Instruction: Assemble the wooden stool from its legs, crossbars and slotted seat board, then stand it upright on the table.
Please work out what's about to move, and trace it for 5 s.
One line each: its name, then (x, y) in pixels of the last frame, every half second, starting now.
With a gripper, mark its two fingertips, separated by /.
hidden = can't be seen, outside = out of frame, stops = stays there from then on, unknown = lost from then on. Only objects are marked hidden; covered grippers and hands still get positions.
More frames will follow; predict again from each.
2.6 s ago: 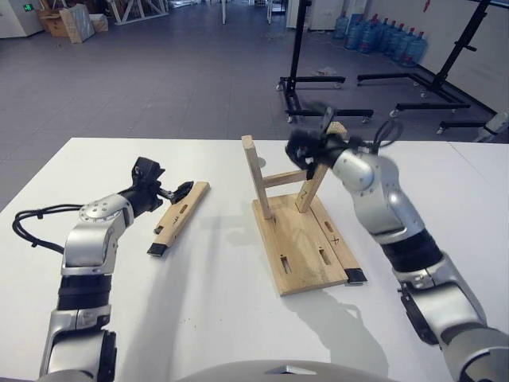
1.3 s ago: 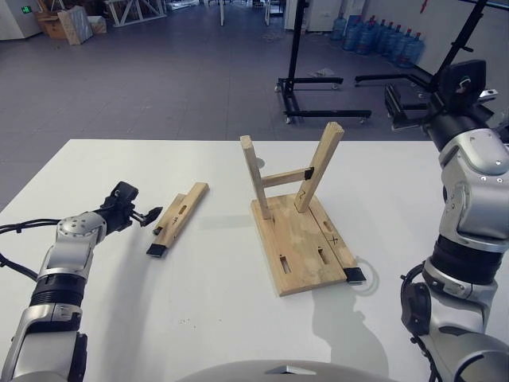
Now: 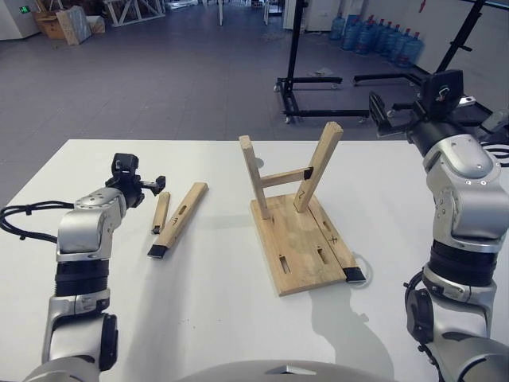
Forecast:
short wooden crossbar: (161, 213) (161, 213) (161, 212) (163, 212) (156, 187) (225, 66) (278, 69) (284, 76) (288, 78) (290, 78) (291, 81)
left gripper: (127, 175)/(164, 177) (135, 207)/(168, 208) (139, 211)/(166, 212) (153, 215)/(166, 215) (146, 193)/(159, 194) (207, 77)/(222, 89) (258, 76)/(270, 92) (265, 81)/(277, 98) (268, 83)/(279, 100) (268, 82)/(280, 100) (259, 85)/(278, 112)
right gripper: (372, 92)/(439, 89) (368, 102)/(430, 97) (362, 105)/(423, 100) (360, 104)/(422, 100) (362, 104)/(423, 100) (355, 74)/(377, 76) (298, 40)/(314, 44) (300, 32)/(318, 34) (295, 36)/(307, 39) (297, 45)/(306, 48) (297, 48)/(306, 51)

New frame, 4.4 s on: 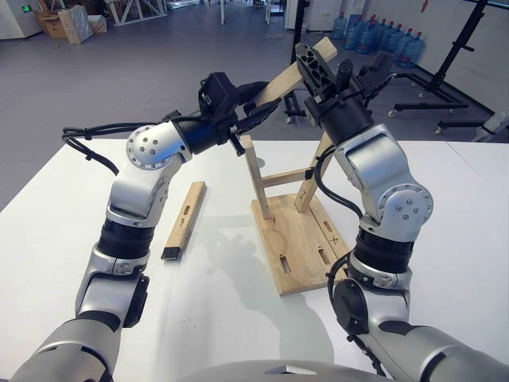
short wooden crossbar: (289, 78) (291, 81) (348, 99) (393, 148) (370, 181) (349, 196) (346, 202) (347, 207) stops
left gripper: (270, 82)/(281, 99) (261, 84)/(278, 110) (215, 110)/(241, 125) (180, 106)/(203, 118) (150, 85)/(162, 86) (151, 86)/(160, 84) (160, 94)/(168, 92) (161, 94)/(169, 92) (161, 94)/(170, 92) (160, 98)/(173, 92) (157, 101)/(176, 95)
right gripper: (297, 45)/(306, 48) (297, 47)/(306, 51) (352, 69)/(362, 71) (389, 122)/(400, 124) (366, 160)/(374, 161) (346, 177)/(354, 179) (344, 184)/(352, 185) (345, 189)/(353, 189) (345, 188)/(353, 189) (342, 188)/(350, 189) (339, 191)/(347, 191)

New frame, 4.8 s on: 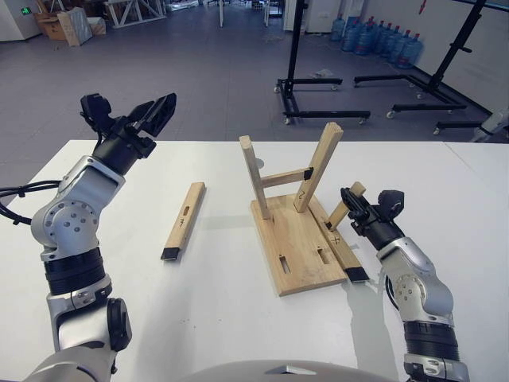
short wooden crossbar: (345, 207) (341, 210) (339, 209) (337, 210) (337, 211) (338, 211) (339, 210) (334, 211) (332, 211) (335, 211) (348, 211)
left gripper: (157, 100)/(175, 94) (155, 101)/(177, 95) (155, 100)/(177, 94) (160, 103)/(181, 97) (165, 111)/(186, 104) (169, 139)/(189, 133) (173, 168)/(193, 161) (171, 214)/(203, 212) (175, 221)/(209, 219) (179, 217)/(213, 216) (179, 214)/(213, 211)
right gripper: (341, 189)/(349, 189) (335, 193)/(343, 193) (327, 208)/(340, 209) (347, 155)/(370, 155) (368, 114)/(398, 112) (391, 119)/(417, 117) (414, 124)/(436, 122) (357, 221)/(384, 217) (338, 255)/(364, 247) (328, 251)/(354, 240) (334, 249)/(359, 240)

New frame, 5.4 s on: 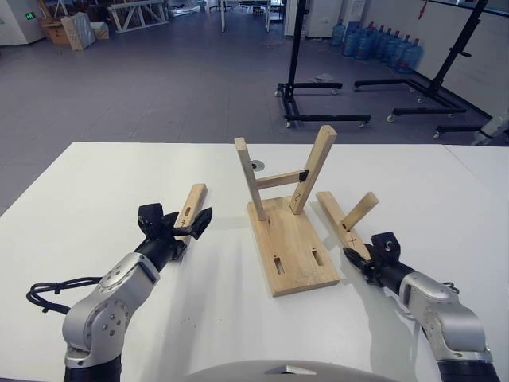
short wooden crossbar: (360, 212) (377, 149) (329, 134) (312, 138) (305, 144) (295, 155) (292, 175) (295, 193) (295, 204) (296, 216) (296, 226)
wooden leg marked 4: (349, 234) (312, 184) (258, 166) (247, 169) (245, 175) (243, 181) (246, 189) (250, 197) (247, 202) (249, 212) (251, 220)
left gripper: (179, 212)/(212, 208) (212, 155)/(230, 153) (243, 134)/(240, 132) (246, 131)/(242, 128) (243, 131)/(244, 126) (241, 137)/(248, 135) (250, 151)/(261, 157) (260, 164)/(271, 177) (262, 171)/(271, 188) (266, 183)/(274, 201) (269, 195)/(276, 215)
right gripper: (344, 248)/(365, 244) (328, 222)/(345, 201) (276, 213)/(294, 192) (263, 215)/(281, 195) (259, 217)/(277, 198) (290, 225)/(306, 202) (337, 246)/(355, 216) (324, 261)/(345, 232) (326, 256)/(350, 229) (330, 255)/(354, 228) (324, 255)/(348, 229)

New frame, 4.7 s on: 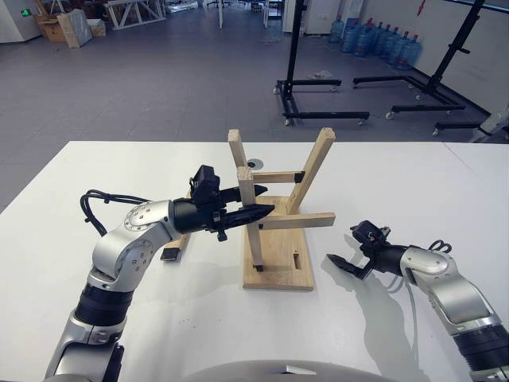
short wooden crossbar: (296, 221) (296, 230) (297, 238) stops
wooden leg marked 3: (184, 220) (184, 220) (184, 220) (184, 220) (184, 220) (184, 220) (184, 220) (184, 219) (184, 217) (132, 106) (227, 53)
wooden leg marked 4: (251, 216) (252, 223) (253, 230) (252, 235) stops
left gripper: (267, 189)/(275, 207) (270, 199)/(277, 220) (272, 209)/(278, 233) (269, 223)/(275, 249) (247, 219)/(258, 250) (175, 189)/(200, 210) (168, 211)/(197, 221) (165, 225)/(194, 227) (171, 225)/(191, 226) (118, 129)/(142, 127) (212, 66)/(235, 71)
right gripper: (327, 255)/(350, 228) (323, 255)/(346, 229) (319, 255)/(342, 229) (316, 255)/(339, 229) (319, 255)/(343, 230) (334, 255)/(362, 233) (332, 253)/(359, 231) (330, 252)/(357, 230) (329, 252)/(356, 229) (338, 245)/(367, 226) (399, 49)/(392, 51)

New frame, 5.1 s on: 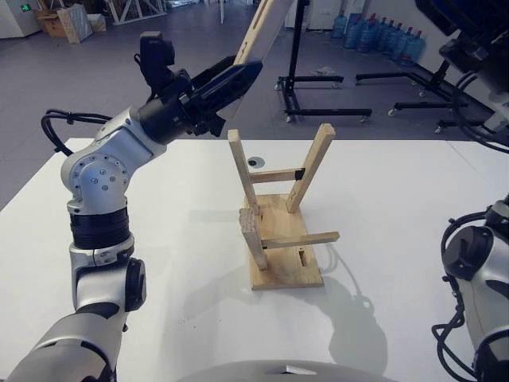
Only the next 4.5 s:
wooden leg marked 3: (254, 46) (295, 65) (310, 77) (309, 77) (317, 77) (326, 77) (336, 80) (338, 81) (310, 90) (282, 99)
left gripper: (239, 56)/(262, 64) (265, 90)/(289, 102) (277, 102)/(300, 116) (274, 101)/(298, 115) (280, 103)/(304, 117) (286, 105)/(311, 119) (292, 110)/(317, 125) (293, 113)/(317, 128) (285, 114)/(313, 131) (277, 114)/(308, 134)
right gripper: (414, 0)/(398, 8) (371, 0)/(344, 25) (348, 0)/(309, 0) (358, 0)/(324, 14) (367, 0)/(332, 18) (372, 5)/(336, 25) (359, 27)/(330, 43) (359, 28)/(334, 42) (313, 49)/(307, 60) (267, 71)/(278, 79)

